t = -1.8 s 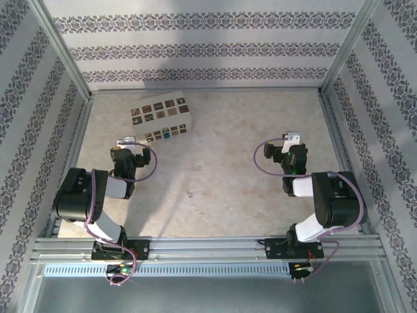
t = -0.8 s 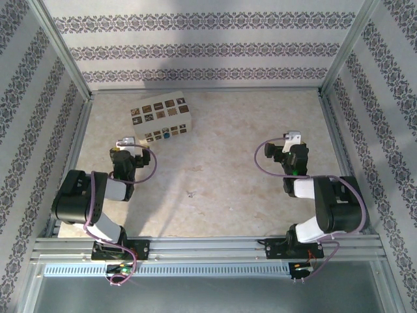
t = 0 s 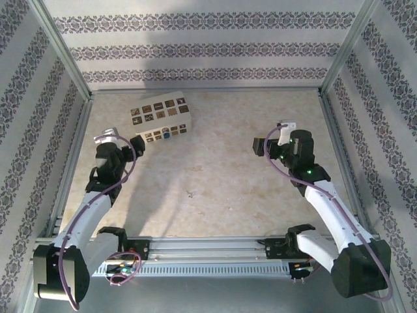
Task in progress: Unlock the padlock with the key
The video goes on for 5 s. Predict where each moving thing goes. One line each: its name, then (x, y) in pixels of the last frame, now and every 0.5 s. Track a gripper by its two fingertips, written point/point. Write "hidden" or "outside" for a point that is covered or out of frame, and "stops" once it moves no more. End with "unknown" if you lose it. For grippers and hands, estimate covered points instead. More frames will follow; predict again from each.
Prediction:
robot's left gripper: (115, 144)/(137, 137) (134, 172)/(148, 158) (138, 174)/(149, 158) (136, 174)/(147, 158) (135, 173)/(146, 157) (134, 174)/(145, 157) (133, 174)/(145, 157) (132, 173)/(144, 157) (136, 170)/(147, 155) stops
robot's right gripper: (257, 139)/(279, 138) (219, 161)/(238, 152) (195, 194)/(207, 179) (189, 198)/(197, 187) (188, 199)/(194, 191) (189, 199)/(193, 194) (190, 200)/(193, 196) (193, 196)/(193, 195) (195, 183)/(198, 180) (182, 194)/(190, 189) (186, 195)/(192, 192)

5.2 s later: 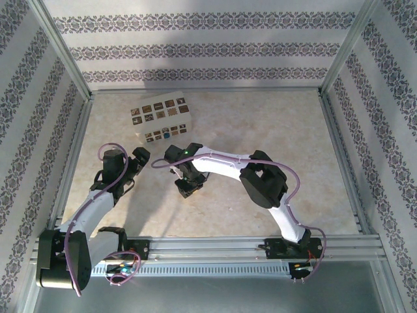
small silver key: hidden hidden hidden hidden hidden (197, 175) (195, 163) (192, 147) stops
robot's left gripper: (134, 169)/(146, 153) (134, 169)/(146, 154) (133, 169)/(145, 153) (133, 169)/(145, 154) (133, 170)/(145, 154) (138, 169)/(148, 154) (164, 162)/(166, 145) (189, 155)/(182, 138) (190, 147)/(184, 136) (188, 143)/(185, 138) (187, 142)/(186, 140)
robot's right gripper: (188, 195)/(193, 192) (187, 196)/(193, 192) (185, 194)/(192, 190) (188, 195)/(192, 192) (190, 195)/(192, 194) (196, 185)/(197, 185) (199, 157)/(199, 157) (192, 141)/(192, 141) (187, 141)/(188, 141) stops

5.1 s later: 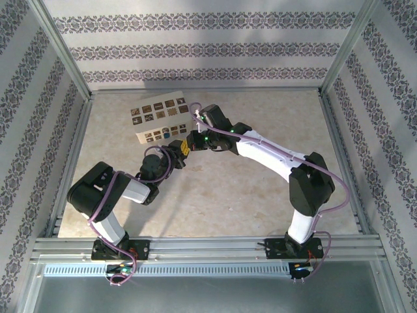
small silver key: (189, 148) (188, 149) (189, 147) (191, 135) (193, 123) (192, 122) (191, 123) (190, 125) (191, 128) (191, 131) (208, 135)
robot's left gripper: (187, 142)/(186, 140) (186, 143)/(185, 142) (186, 143)/(186, 143) (190, 131)/(190, 131) (189, 111)/(189, 111) (191, 115)/(191, 115) (192, 115)/(192, 115) (192, 115)/(192, 115) (191, 116)/(191, 116) (170, 108)/(182, 109) (167, 111)/(184, 112)
robot's right gripper: (188, 143)/(188, 143) (190, 144)/(190, 144) (191, 145)/(192, 145) (206, 135)/(217, 135) (207, 134)/(214, 134) (196, 128)/(199, 126) (189, 128)/(191, 127) (187, 127)/(188, 126) (187, 126)/(188, 126) (194, 132)/(194, 132) (212, 138)/(212, 138)

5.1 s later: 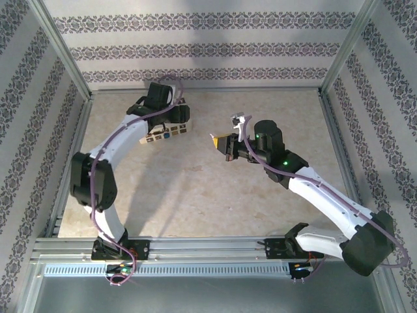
small silver key: (212, 136) (218, 138) (223, 139) (240, 138) (248, 138) (252, 140) (242, 139) (219, 136) (212, 136) stops
white box with picture tiles: (162, 117) (162, 117) (163, 119) (172, 125) (190, 130) (208, 134) stops
small blue padlock: (167, 135) (167, 135) (167, 136) (169, 142) (185, 148) (201, 153) stops
robot's left gripper: (168, 113)/(185, 113) (174, 108)/(192, 110) (177, 112)/(193, 113) (187, 125)/(203, 128) (206, 136)/(222, 141) (223, 136)/(239, 141) (201, 123)/(218, 129) (171, 150)/(187, 151) (182, 156)/(192, 154) (187, 159)/(197, 157) (186, 145)/(195, 143)
robot's right gripper: (215, 140)/(215, 140) (221, 142)/(221, 142) (225, 143)/(225, 143) (243, 141)/(243, 141) (253, 140)/(253, 140) (255, 142)/(255, 142) (247, 145)/(248, 145) (220, 141)/(220, 141) (211, 141)/(212, 141) (213, 142)/(213, 142) (210, 144)/(210, 144)

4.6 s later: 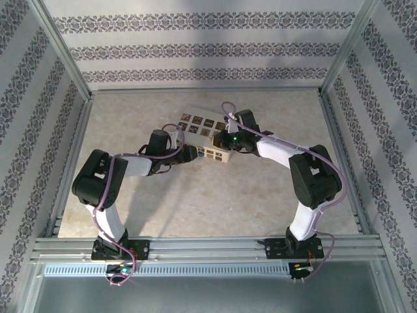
small silver key: (212, 136) (209, 138) (209, 138) (209, 138) (209, 138) (209, 138) (209, 138) (209, 138) (214, 143) (220, 158) (219, 170)
robot's left gripper: (188, 155)/(197, 153) (186, 145)/(195, 143) (186, 153)/(194, 151) (191, 150)/(198, 149) (198, 150)/(204, 151) (200, 152)/(205, 152) (200, 151)/(204, 151) (201, 151)/(205, 151) (203, 153)/(205, 152) (207, 155)/(209, 155) (207, 157)/(210, 156)
robot's right gripper: (213, 142)/(213, 142) (209, 144)/(210, 144) (209, 144)/(210, 144) (209, 144)/(210, 144) (210, 144)/(210, 144) (210, 144)/(210, 144) (210, 144)/(210, 144) (210, 143)/(210, 143) (211, 143)/(211, 143) (221, 163)/(221, 163) (220, 172)/(221, 172)

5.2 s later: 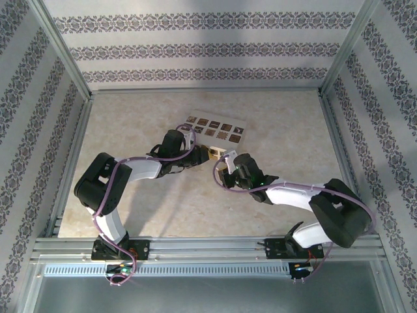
small silver key: (217, 169) (216, 166) (215, 164) (214, 162) (214, 161) (214, 160) (214, 156) (214, 151) (215, 150) (216, 151) (217, 153)
robot's right gripper: (220, 171)/(220, 171) (218, 169)/(218, 169) (217, 167)/(217, 167) (216, 165)/(217, 165) (217, 164)/(217, 164) (216, 162)/(216, 162) (215, 158)/(215, 158) (213, 154)/(214, 154) (212, 153)/(212, 153) (214, 157)/(214, 156) (215, 157)/(215, 157)

